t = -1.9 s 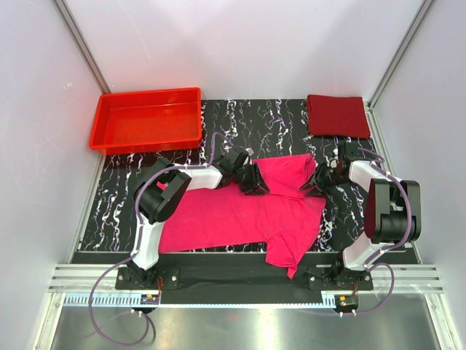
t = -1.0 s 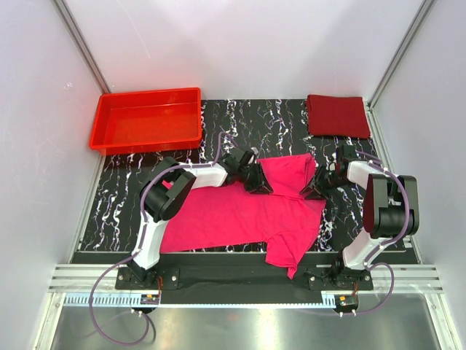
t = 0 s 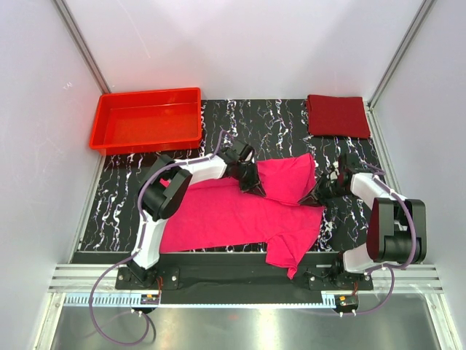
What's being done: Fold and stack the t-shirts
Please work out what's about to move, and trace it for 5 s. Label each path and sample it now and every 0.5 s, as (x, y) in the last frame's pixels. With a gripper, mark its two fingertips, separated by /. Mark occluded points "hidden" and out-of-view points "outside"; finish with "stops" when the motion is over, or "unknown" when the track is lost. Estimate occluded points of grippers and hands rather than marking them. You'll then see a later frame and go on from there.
left gripper: (264, 196)/(266, 195) (259, 198)/(264, 197) (243, 178)/(253, 177) (194, 170)/(203, 168) (171, 176)/(181, 172) (167, 182)/(176, 178) (166, 183)/(176, 179) (166, 183)/(176, 179) (166, 183)/(176, 179) (166, 182)/(176, 178) (166, 179)/(175, 174)
right gripper: (298, 202)/(301, 204) (299, 205)/(301, 207) (305, 188)/(313, 196) (310, 155)/(318, 165) (310, 150)/(317, 158) (311, 153)/(317, 159) (312, 154)/(318, 162) (311, 153)/(320, 165) (310, 153)/(319, 165) (309, 151)/(317, 161) (309, 148)/(315, 156)

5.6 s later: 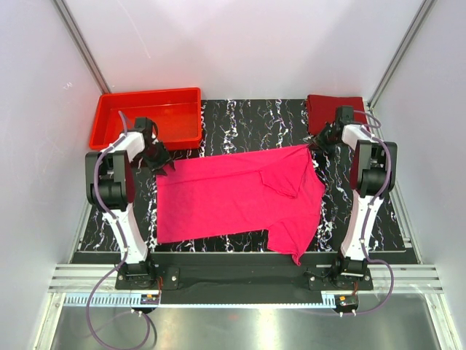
left gripper: (167, 175)/(175, 170) (160, 189)/(171, 181) (154, 205)/(166, 196) (150, 228)/(163, 221) (151, 239)/(163, 234) (151, 240)/(163, 234) (151, 240)/(162, 234) (150, 239)/(162, 233) (150, 238)/(162, 231) (153, 238)/(160, 234) (154, 237)/(158, 235)
right gripper: (309, 144)/(313, 150) (302, 163)/(311, 171) (296, 181)/(307, 190) (291, 193)/(302, 200) (295, 203)/(306, 210) (305, 219)/(316, 227) (305, 227)/(315, 234) (305, 228)/(313, 235) (305, 228)/(310, 234) (305, 227)/(309, 233) (306, 213)/(310, 218)

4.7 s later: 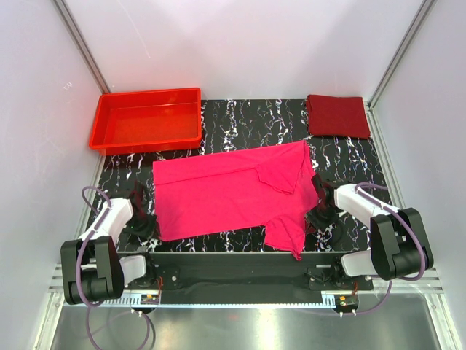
pink t-shirt: (241, 195) (239, 193) (234, 185) (233, 180) (234, 177) stops
left gripper: (155, 238)/(159, 236) (154, 237)/(157, 235) (154, 233)/(157, 231) (154, 215)/(158, 213) (154, 203)/(157, 201) (152, 197)/(155, 195) (152, 192)/(154, 190) (152, 192)/(155, 190) (152, 193)/(156, 190) (147, 187)/(155, 181) (155, 177)/(169, 167)
right gripper: (305, 227)/(309, 233) (306, 205)/(310, 209) (309, 183)/(312, 186) (307, 170)/(310, 172) (305, 165)/(308, 167) (302, 161)/(305, 163) (300, 159)/(303, 161) (299, 156)/(302, 158) (299, 157)/(302, 159) (299, 152)/(307, 157) (273, 156)/(284, 159)

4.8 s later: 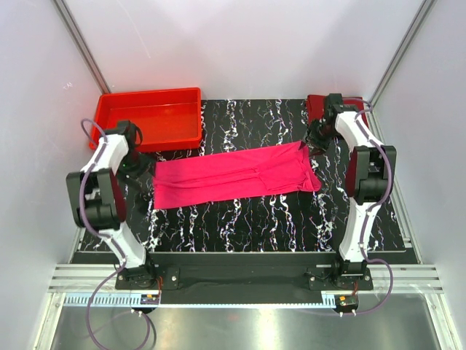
left gripper: (143, 183)/(155, 175) (175, 178)/(187, 170) (203, 188)/(211, 186) (204, 189)/(211, 187) (207, 186)/(214, 183) (211, 182)/(217, 180) (203, 187)/(211, 185) (196, 193)/(204, 191) (194, 197)/(201, 195) (193, 198)/(200, 196) (190, 193)/(198, 192)
right gripper: (299, 149)/(311, 155) (253, 166)/(262, 168) (241, 182)/(246, 183) (250, 180)/(255, 180) (275, 170)/(281, 172) (300, 159)/(307, 164) (306, 172)/(313, 177) (311, 183)/(317, 189) (316, 181)/(320, 184) (320, 179)/(325, 181) (315, 174)/(326, 181)

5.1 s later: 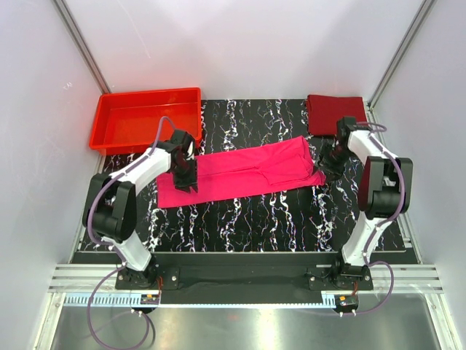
pink t-shirt: (238, 172) (238, 172) (238, 173) (237, 176) (233, 182) (233, 182) (233, 182) (233, 182) (238, 175) (241, 170) (249, 172)
left gripper: (189, 192)/(197, 192) (174, 190)/(185, 188) (172, 195)/(184, 193) (171, 205)/(184, 202) (177, 220)/(190, 215) (185, 209)/(199, 204) (192, 198)/(208, 193) (193, 194)/(211, 188) (196, 205)/(215, 202) (209, 210)/(228, 209) (228, 216)/(246, 212)
right gripper: (314, 173)/(326, 182) (311, 176)/(322, 191) (299, 163)/(315, 180) (271, 153)/(291, 166) (261, 155)/(283, 165) (253, 146)/(274, 153) (245, 136)/(266, 141) (236, 138)/(257, 141) (235, 145)/(256, 146) (258, 142)/(277, 144) (283, 150)/(302, 155)

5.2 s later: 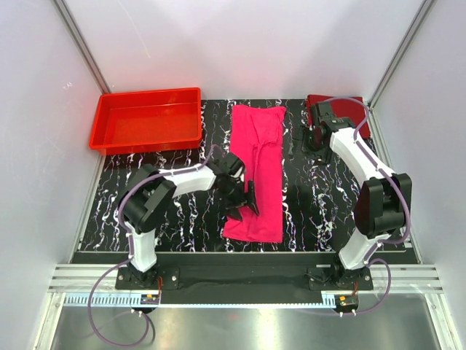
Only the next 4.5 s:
pink t-shirt: (256, 174) (258, 176) (258, 176) (258, 176) (258, 176) (258, 176) (258, 176) (259, 178) (259, 169) (259, 153)
left gripper: (241, 220)/(258, 214) (235, 228)/(250, 221) (221, 234)/(233, 228) (218, 238)/(228, 232) (223, 241)/(232, 236) (225, 242)/(234, 238) (228, 242)/(232, 240) (229, 245)/(232, 243) (233, 218)/(236, 216) (232, 163)/(234, 162)
right gripper: (291, 157)/(309, 162) (286, 184)/(304, 189) (284, 219)/(298, 225) (282, 234)/(294, 240) (282, 235)/(293, 240) (282, 236)/(291, 241) (285, 238)/(288, 241) (287, 240)/(290, 243) (285, 208)/(288, 211) (283, 157)/(286, 159)

